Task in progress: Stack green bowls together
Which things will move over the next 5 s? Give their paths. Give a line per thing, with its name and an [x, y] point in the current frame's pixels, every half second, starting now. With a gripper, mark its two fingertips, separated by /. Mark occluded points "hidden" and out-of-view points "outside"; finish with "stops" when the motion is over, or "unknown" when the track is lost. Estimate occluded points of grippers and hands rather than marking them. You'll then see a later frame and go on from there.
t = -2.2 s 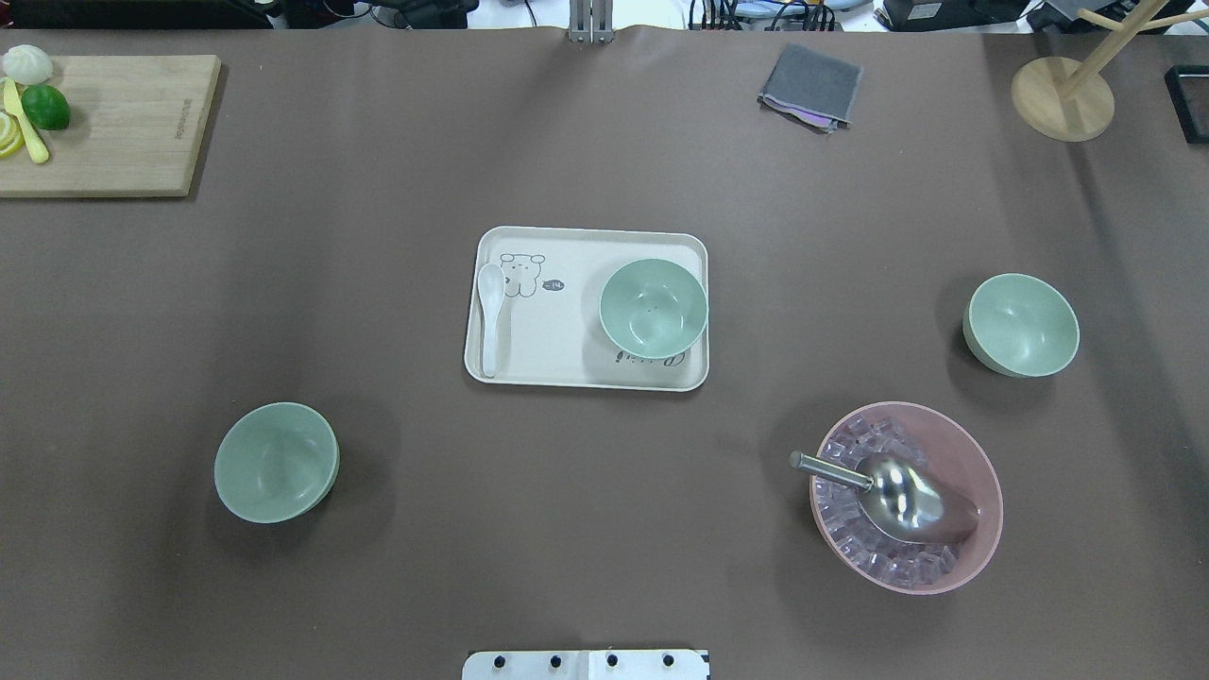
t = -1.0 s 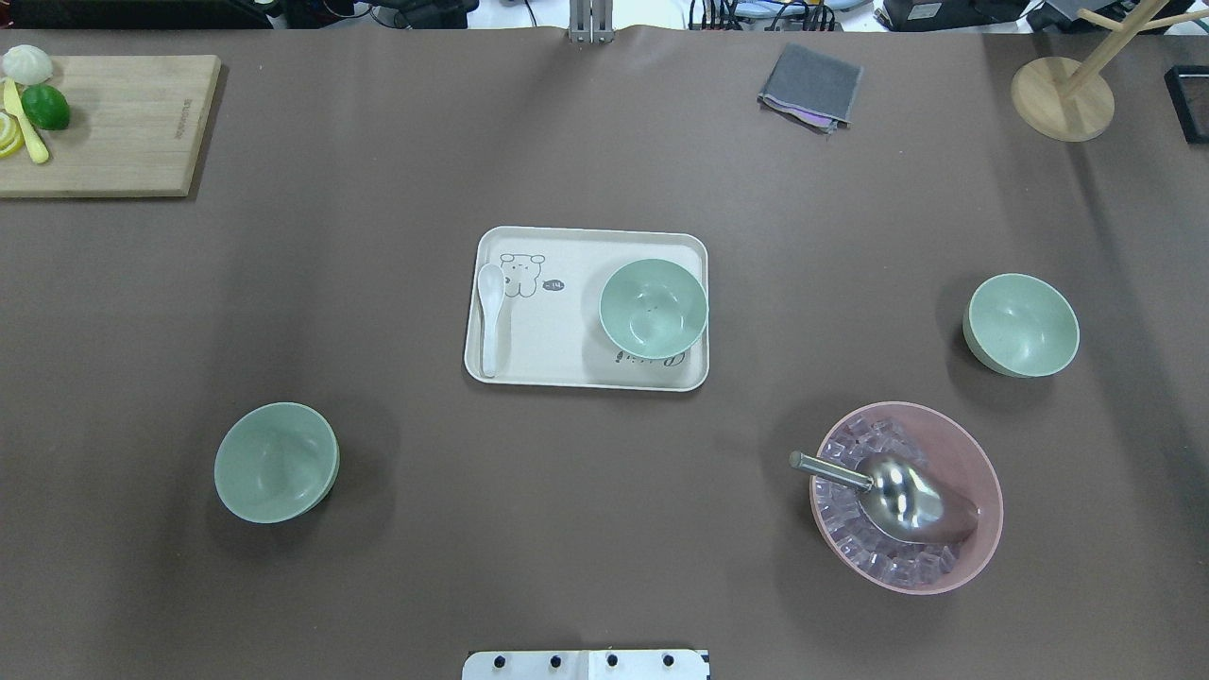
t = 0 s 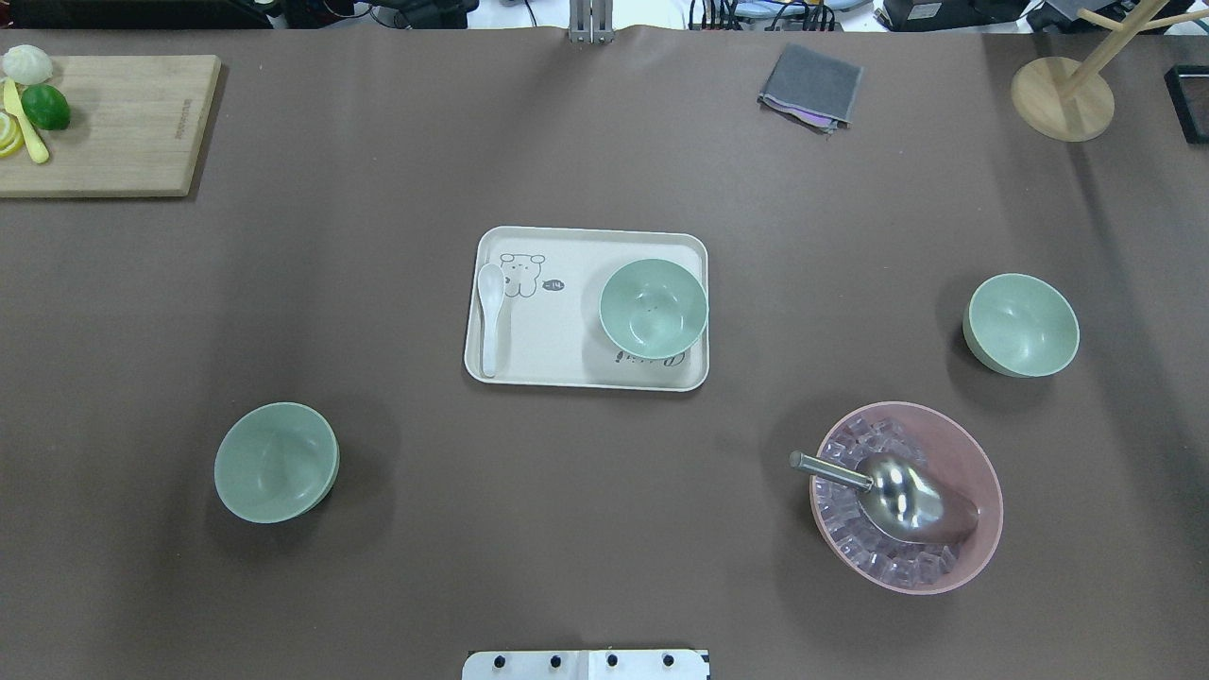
robot's left gripper: outside outside outside outside outside outside outside outside outside/[43, 207] [116, 275]/[176, 273] [161, 370]/[218, 368]
robot's right gripper: outside outside outside outside outside outside outside outside [1205, 233]/outside [1172, 249]/outside [1168, 252]/outside

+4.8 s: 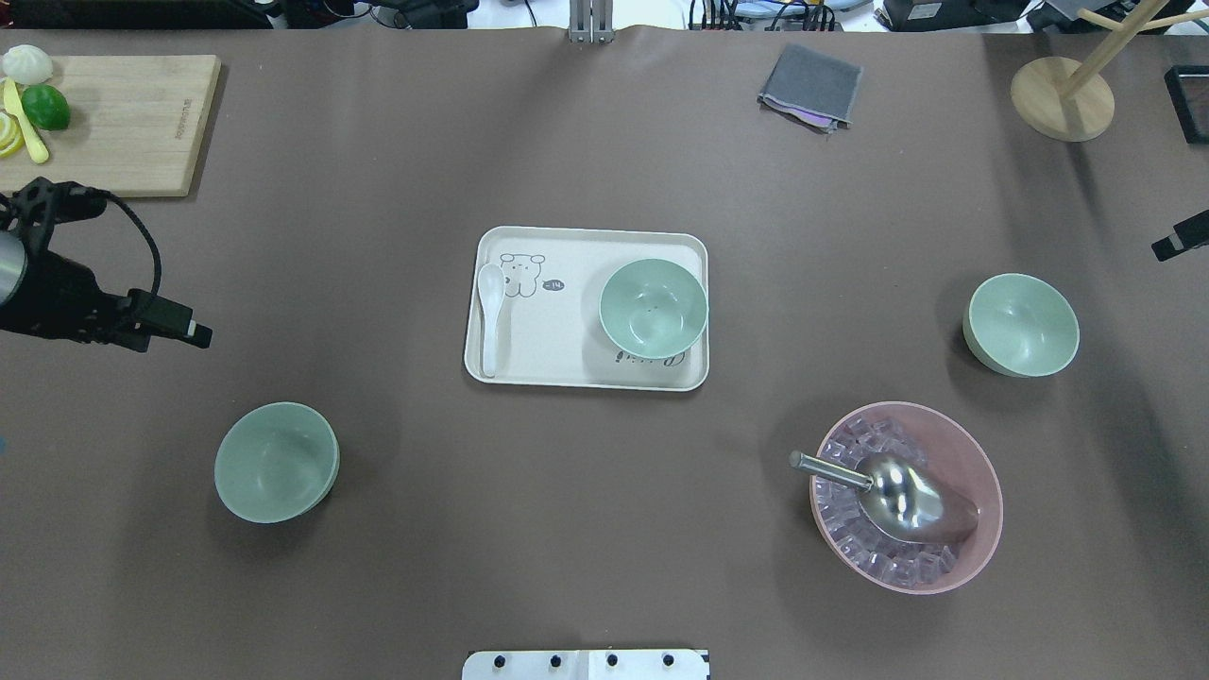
green bowl: [276, 463] [276, 463] [282, 463] [286, 454] [331, 419] [415, 369] [491, 325] [533, 297] [546, 286] [565, 276] [584, 267]
green bowl: [1020, 325] [1020, 325] [1020, 325] [1020, 325] [1020, 325] [1020, 325] [1020, 325] [1021, 325] [1031, 322] [1040, 304] [1049, 281]
robot's left gripper: [149, 339]/[207, 335] [190, 413]/[247, 413] [219, 447]/[265, 448] [245, 451]/[248, 451] [262, 441]/[264, 441] [372, 379]/[375, 378] [441, 342]/[444, 341] [489, 311]/[492, 310] [498, 305]/[501, 304] [501, 303]/[504, 302] [540, 284]/[543, 283]
robot's right gripper: [1169, 252]/outside [1167, 253]/outside [1166, 254]/outside [1166, 255]/outside [1146, 243]/[1200, 234] [1083, 262]/[1130, 248] [1047, 305]/[1092, 289] [1036, 326]/[1062, 315] [1063, 317]/[1065, 315] [1074, 302]/[1076, 301] [1084, 270]/[1085, 270]

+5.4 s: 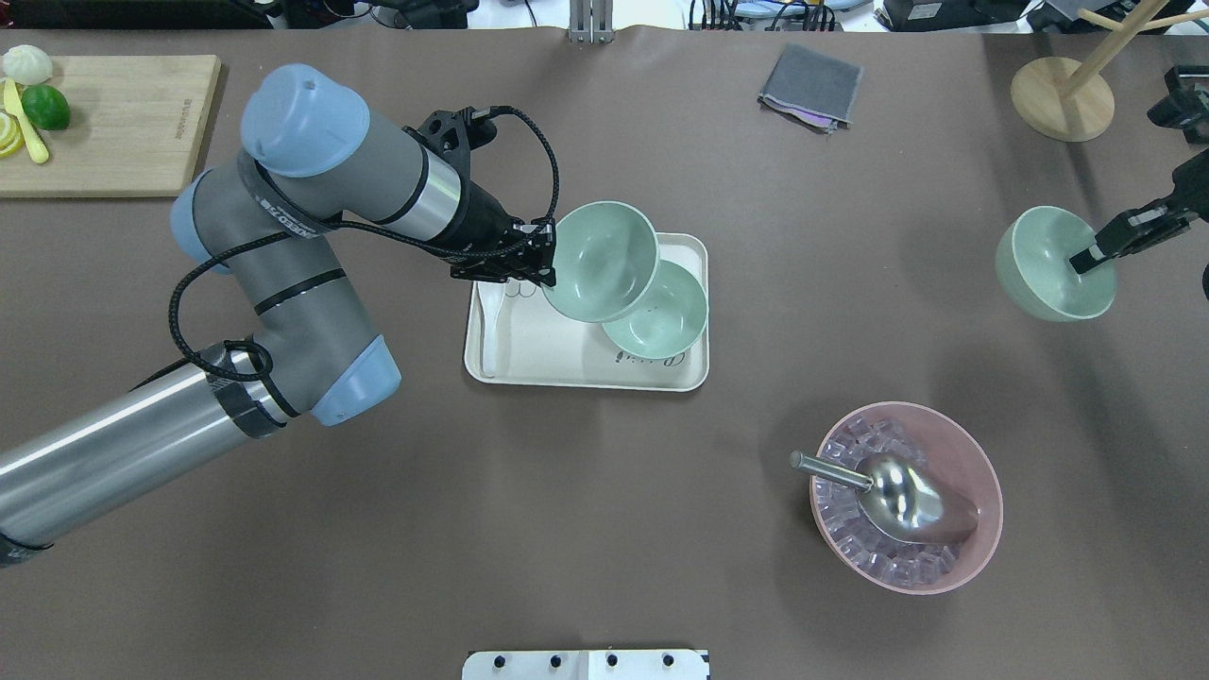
green bowl: [599, 261] [625, 273] [652, 285] [655, 298] stops
green bowl: [1056, 264] [1054, 260] [1053, 256] [1045, 244] [971, 168] [838, 183] [748, 230] [709, 256] [678, 278] [666, 285] [657, 293]
robot's left gripper: [572, 280]/[575, 279] [609, 302]/[611, 301] [606, 304]/[616, 301] [582, 300]/[636, 285] [523, 248]/[587, 224] [410, 210]/[471, 181] [383, 209]/[443, 179] stops
robot's right gripper: [1082, 264]/[1084, 263] [1081, 261]/[1083, 260] [1079, 257]/[1081, 257] [1070, 246]/[1072, 246] [1005, 180]/[1007, 180] [863, 186]/[866, 187] [764, 242]/[767, 241] [725, 268]/[728, 267] [712, 276]/[715, 275] [705, 282]/[708, 281] [690, 279]/[704, 275]

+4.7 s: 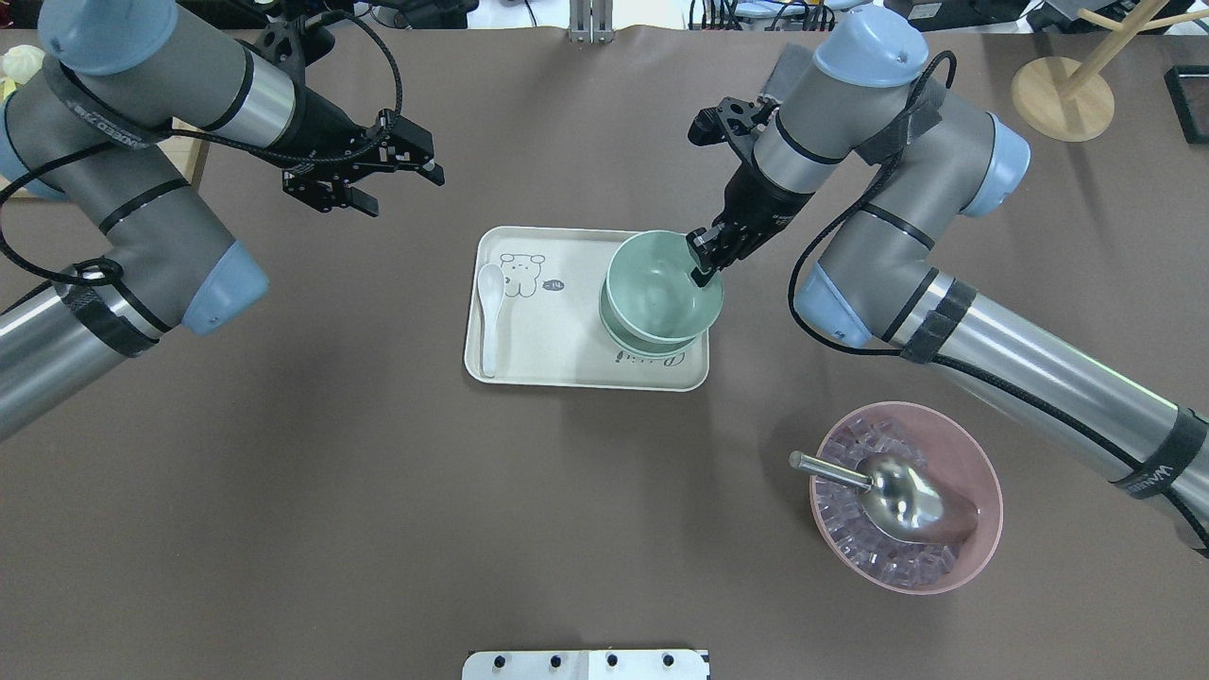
robot's left gripper: [380, 209]/[440, 180] [379, 208]/[439, 179] [379, 208]/[439, 180] [332, 179]/[392, 158] [176, 154]/[242, 147] outside/[5, 149] outside outside outside outside outside
robot's right gripper: [702, 281]/[705, 280] [678, 275]/[707, 268] [660, 266]/[717, 255] [718, 225]/[776, 214] [867, 188]/[926, 174] [1096, 169]/[1156, 154] outside outside outside outside outside

